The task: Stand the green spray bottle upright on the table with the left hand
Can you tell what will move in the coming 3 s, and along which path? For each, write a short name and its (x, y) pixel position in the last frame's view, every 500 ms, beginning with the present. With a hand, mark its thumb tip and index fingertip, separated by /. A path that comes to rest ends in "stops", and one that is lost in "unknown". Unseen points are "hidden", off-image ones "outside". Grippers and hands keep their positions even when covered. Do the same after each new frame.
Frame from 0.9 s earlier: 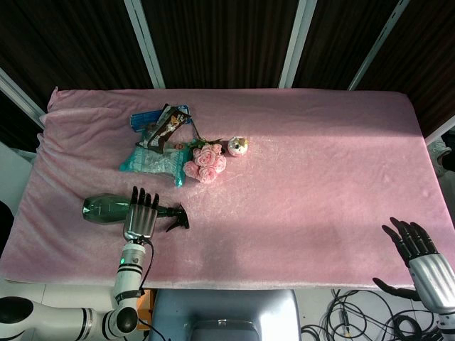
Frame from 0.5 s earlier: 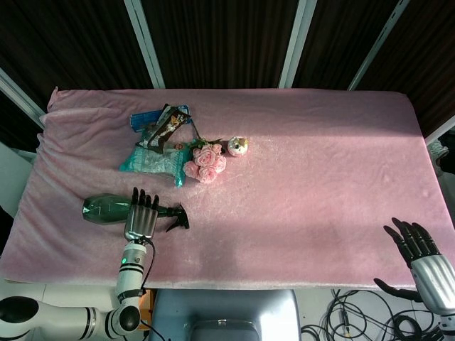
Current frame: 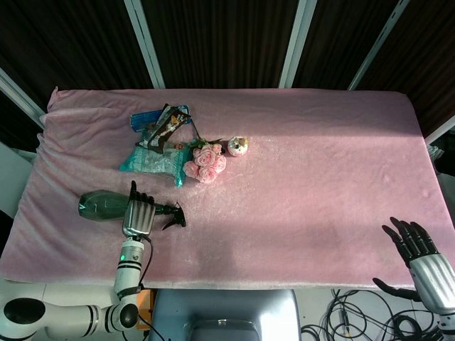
green spray bottle: (127, 208) (132, 189) (114, 188) (120, 194) stops
left robot hand: (151, 216)/(151, 199) (142, 202)/(138, 179) (117, 194)/(106, 171) (122, 199)/(111, 177) (122, 200)/(103, 181) (114, 203)/(90, 179) (104, 210)/(84, 174)

